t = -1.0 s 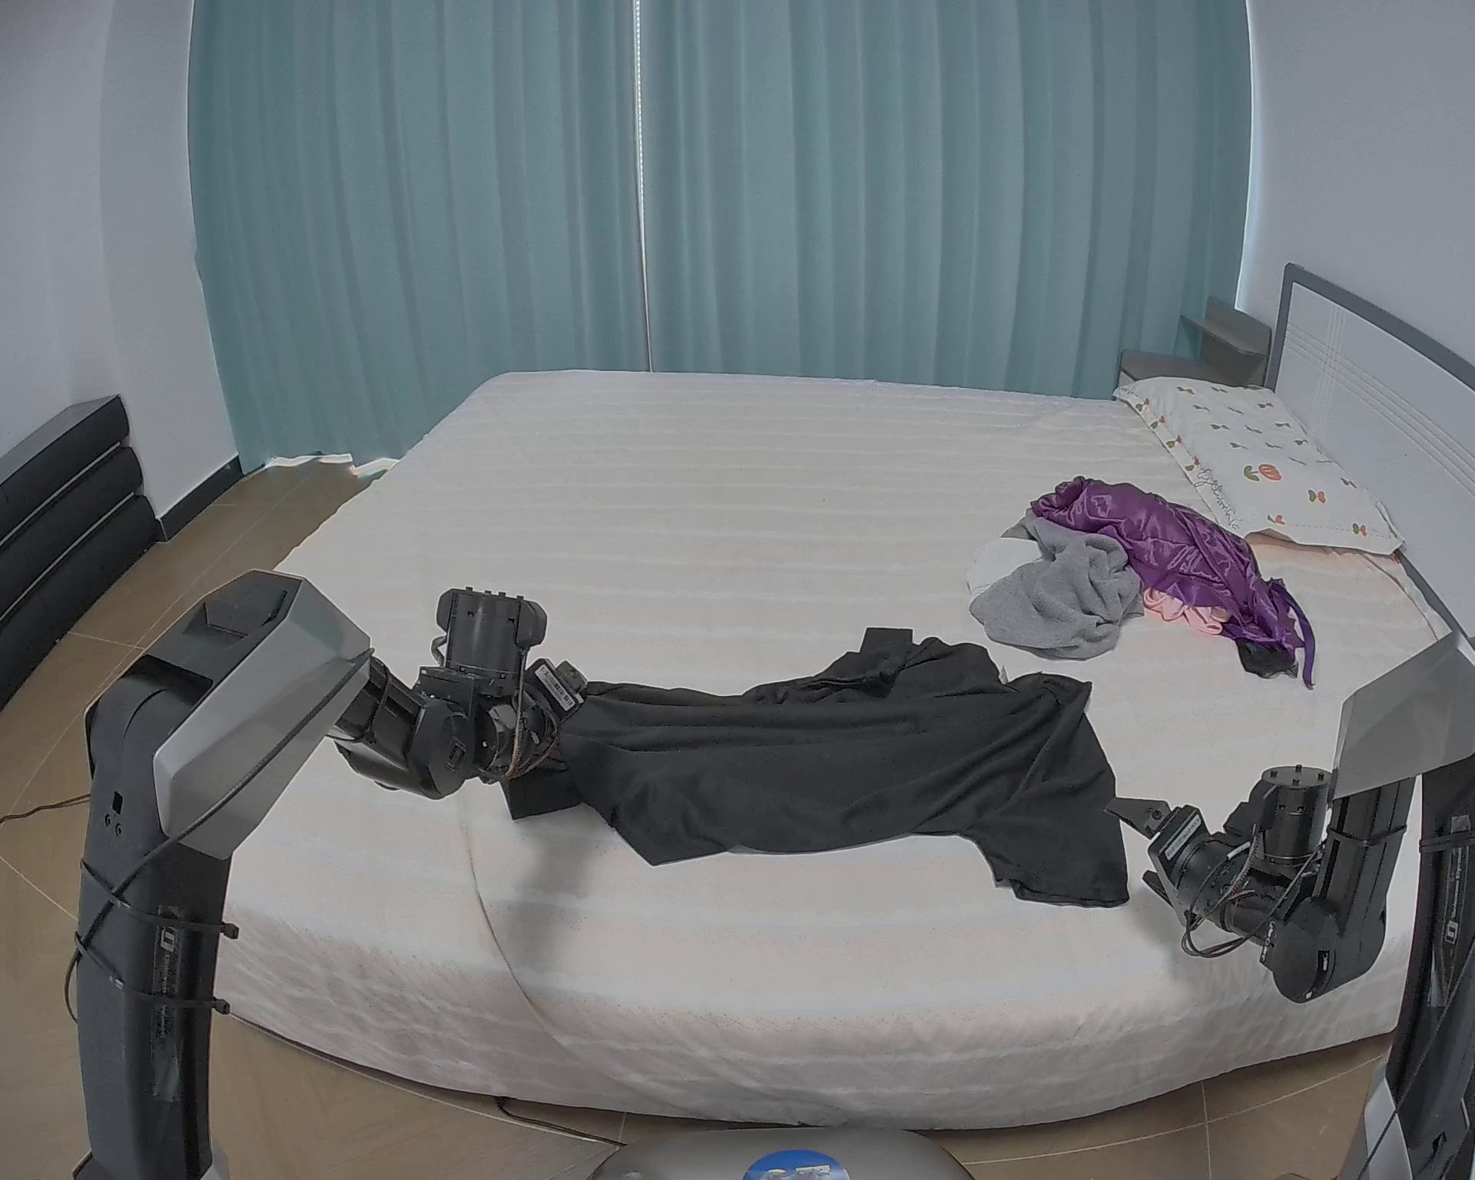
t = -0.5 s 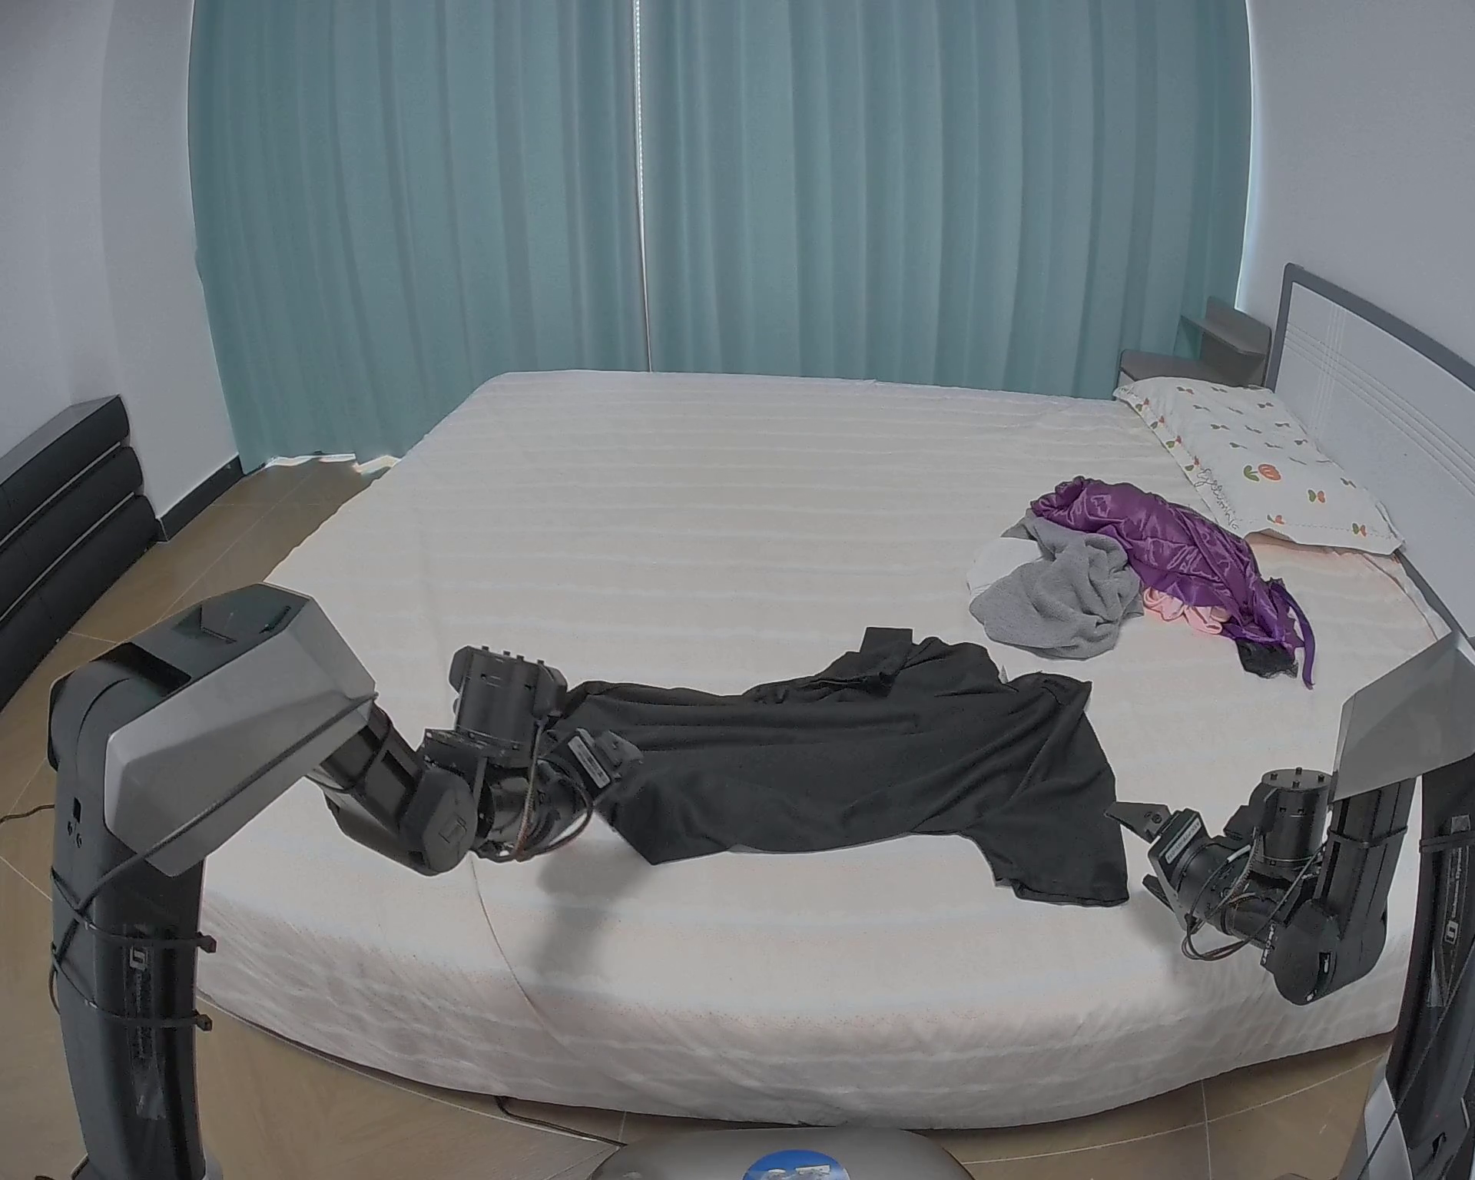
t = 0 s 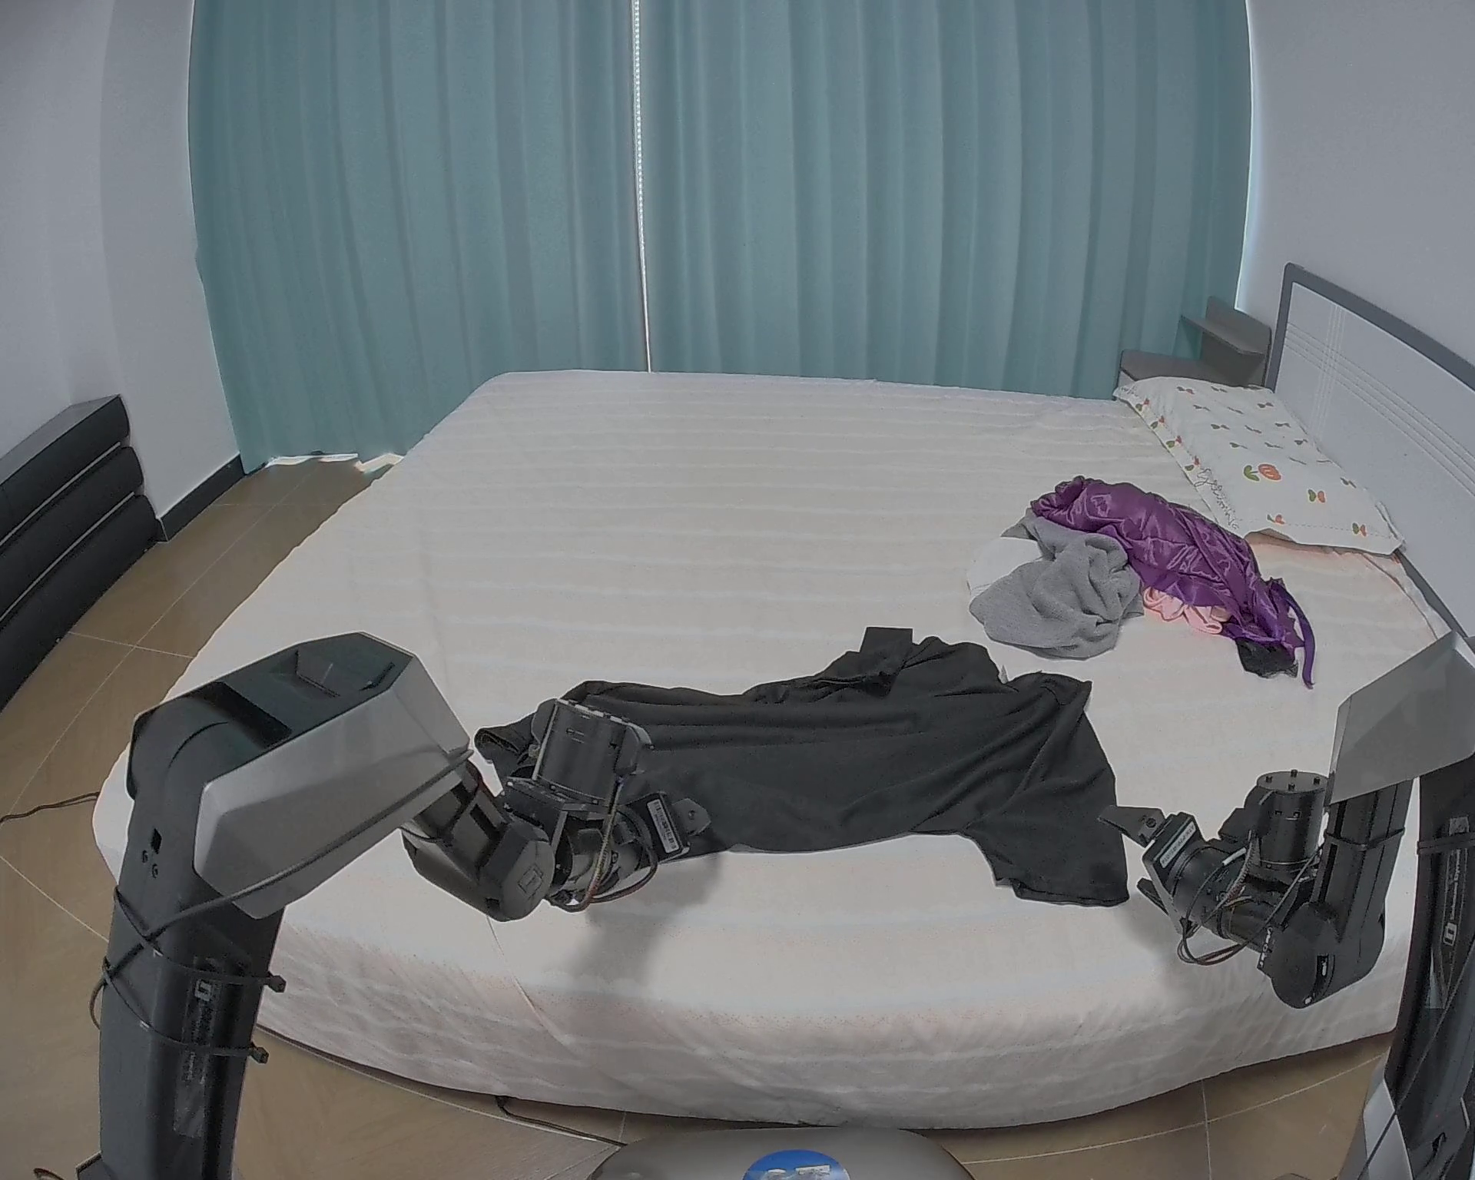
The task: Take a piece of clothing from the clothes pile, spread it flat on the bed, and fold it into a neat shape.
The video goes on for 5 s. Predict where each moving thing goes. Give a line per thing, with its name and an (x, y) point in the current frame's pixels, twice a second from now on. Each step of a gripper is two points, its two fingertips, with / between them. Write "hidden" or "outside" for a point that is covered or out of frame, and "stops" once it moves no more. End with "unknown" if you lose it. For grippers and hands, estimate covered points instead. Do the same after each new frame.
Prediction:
black shirt: (839, 758) (839, 758) (827, 762) (819, 766) (823, 771) (825, 779) (825, 792) (825, 804) (826, 810) (831, 800) (842, 779)
robot's left gripper: (611, 854)/(703, 817) (647, 827)/(654, 824) (591, 826)/(596, 823) (579, 820)/(585, 817) (580, 826)/(585, 823) (586, 869)/(593, 867) (584, 912)/(663, 888) (521, 886)/(617, 846) (528, 889)/(596, 869) (573, 827)/(578, 825) (608, 738)/(612, 735)
robot's right gripper: (1107, 816)/(1143, 883) (1105, 823)/(1144, 888) (1093, 853)/(1141, 907) (1049, 858)/(1090, 890) (1102, 841)/(1105, 844) (1168, 868)/(1171, 871) (1188, 881)/(1191, 884) (1199, 867)/(1201, 870) (1196, 870)/(1199, 873) (1195, 845)/(1197, 848) (1196, 794)/(1198, 798)

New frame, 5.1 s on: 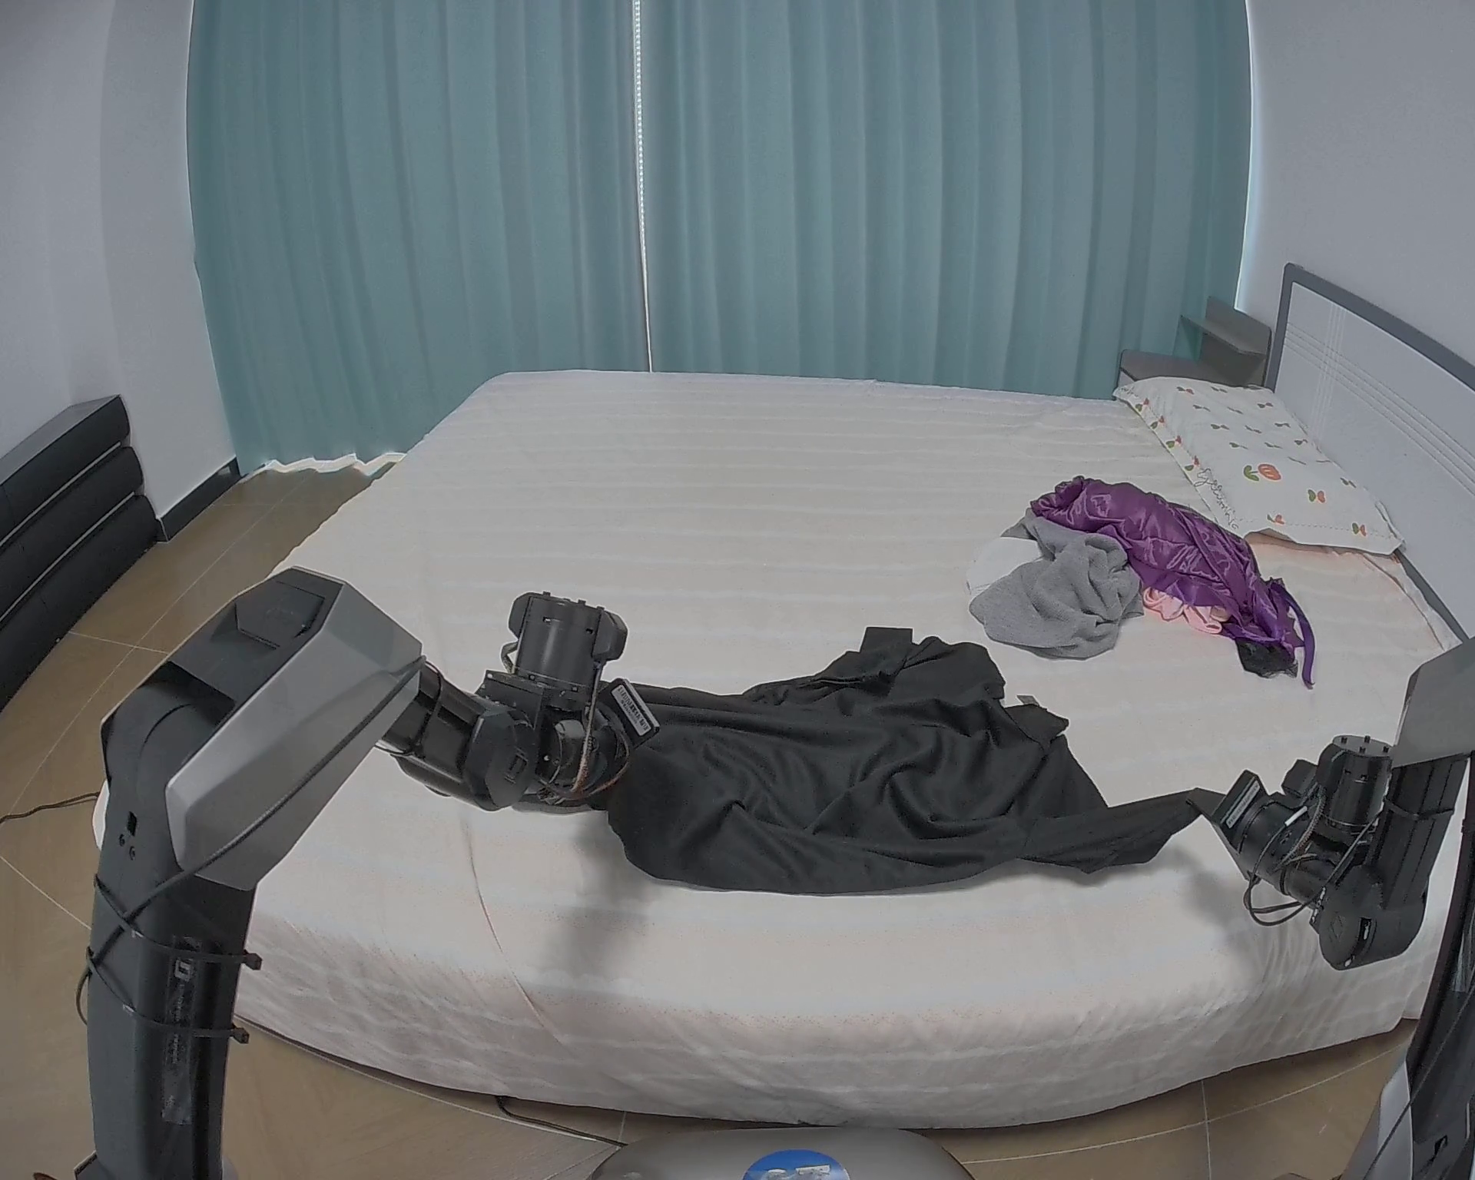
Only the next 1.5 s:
robot's left gripper: (616, 736)/(621, 733) (595, 768)/(665, 702) (556, 830)/(634, 768) (536, 870)/(626, 830)

